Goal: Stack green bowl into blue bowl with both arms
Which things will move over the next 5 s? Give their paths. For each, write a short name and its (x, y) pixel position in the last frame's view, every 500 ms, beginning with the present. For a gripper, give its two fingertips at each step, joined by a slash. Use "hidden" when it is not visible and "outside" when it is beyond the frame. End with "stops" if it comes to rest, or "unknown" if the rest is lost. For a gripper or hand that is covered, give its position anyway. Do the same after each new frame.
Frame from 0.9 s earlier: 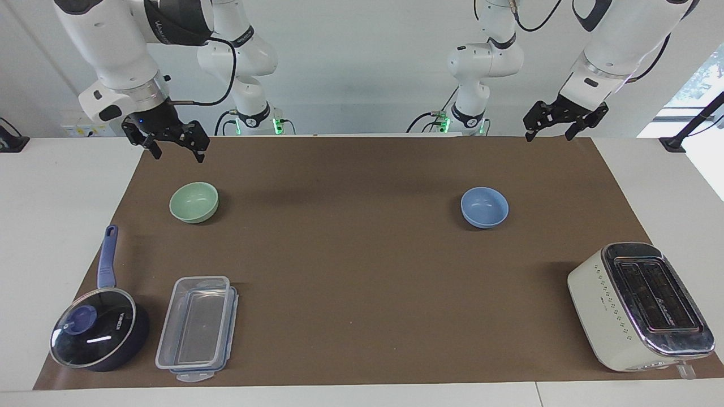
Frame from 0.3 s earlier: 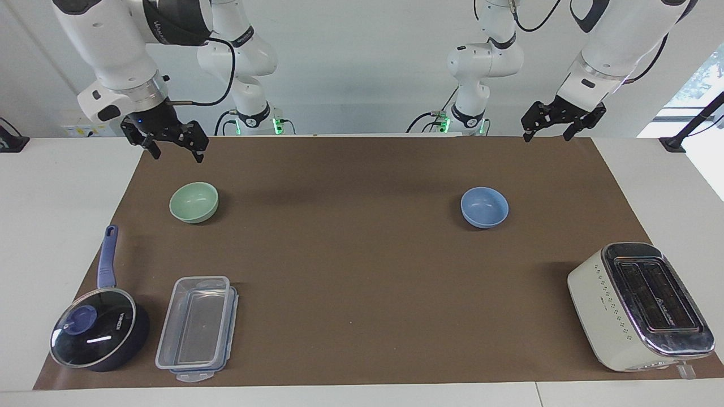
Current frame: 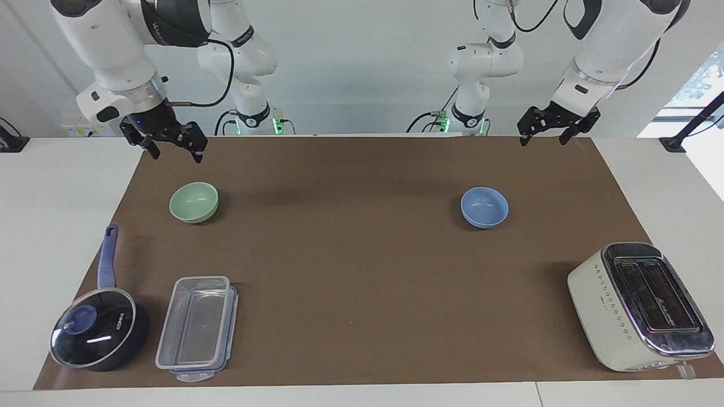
green bowl: (193, 202) (193, 202) (193, 202) (193, 202) (193, 202) (184, 200) (207, 190) (257, 190) (310, 201) (349, 206) (365, 206)
blue bowl: (484, 208) (484, 208) (484, 208) (483, 208) (466, 206) (388, 201) (370, 204) stops
robot's left gripper: (526, 143)/(563, 141) (502, 185)/(534, 186) (493, 203)/(518, 205) (500, 209)/(509, 210) (503, 207)/(504, 207) (401, 200)/(402, 200) (390, 205)/(391, 205) (384, 204)/(397, 204) (431, 199)/(462, 195) (527, 178)/(561, 177) (539, 150)/(576, 150)
robot's right gripper: (158, 156)/(198, 160) (143, 160)/(179, 163) (148, 170)/(181, 172) (148, 191)/(178, 194) (167, 199)/(186, 201) (164, 200)/(166, 200) (184, 191)/(185, 191) (230, 190)/(232, 190) (287, 203)/(289, 203) (331, 205)/(333, 205) (344, 205)/(346, 205)

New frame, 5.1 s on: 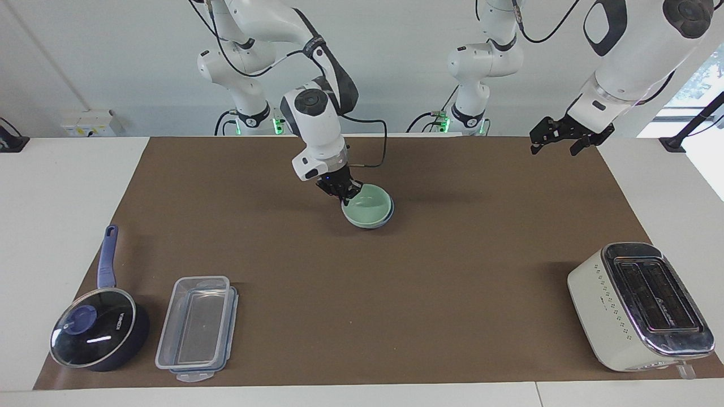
robot's right gripper: (345, 204)/(347, 204) (348, 201)/(350, 201) (350, 200)/(351, 200) (351, 198)/(353, 199) (349, 197)/(358, 198) (323, 192)/(353, 195) (252, 196)/(283, 199) (205, 188)/(237, 193) (174, 165)/(210, 171) (160, 158)/(199, 164) (161, 156)/(200, 161)

